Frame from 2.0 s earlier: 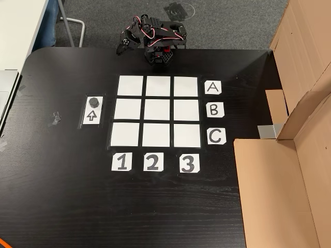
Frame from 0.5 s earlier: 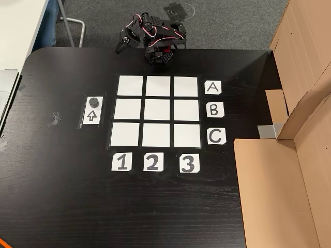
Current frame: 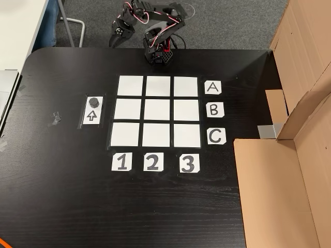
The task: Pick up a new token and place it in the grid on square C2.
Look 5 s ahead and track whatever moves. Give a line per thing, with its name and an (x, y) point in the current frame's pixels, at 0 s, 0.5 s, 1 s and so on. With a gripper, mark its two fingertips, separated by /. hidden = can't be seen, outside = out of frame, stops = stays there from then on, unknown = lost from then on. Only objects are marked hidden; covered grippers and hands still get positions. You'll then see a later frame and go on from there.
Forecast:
gripper: (112, 48)/(110, 48) (107, 47)/(90, 46) (102, 54)/(82, 57) (94, 69)/(72, 76) (96, 83)/(74, 93) (99, 91)/(78, 102) (100, 97)/(79, 108) (101, 99)/(80, 110) (100, 102)/(91, 106) (99, 102)/(92, 105) (95, 99)/(88, 101)

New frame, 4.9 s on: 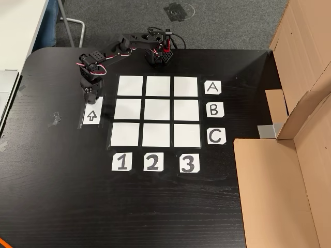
dark grey octagonal token: (92, 99) (96, 95) (113, 97) (131, 106) (140, 117) (146, 123) (152, 126) (154, 129) (155, 134) stops
gripper: (96, 100)/(89, 103) (100, 96)/(93, 99) (117, 98)/(111, 101) (134, 105)/(130, 109) (144, 116)/(140, 121) (149, 123)/(146, 128) (157, 126)/(154, 131) (157, 128)/(154, 133) (159, 128)/(154, 137) (160, 124)/(154, 134) (141, 105)/(131, 109)

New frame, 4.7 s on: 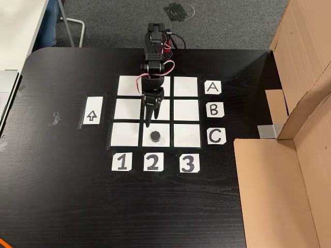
gripper: (156, 120)/(149, 129) (130, 92)/(118, 91) (103, 56)/(91, 45) (97, 33)/(89, 23) (109, 36)/(107, 35) (112, 46)/(112, 46) (112, 51)/(112, 51) stops

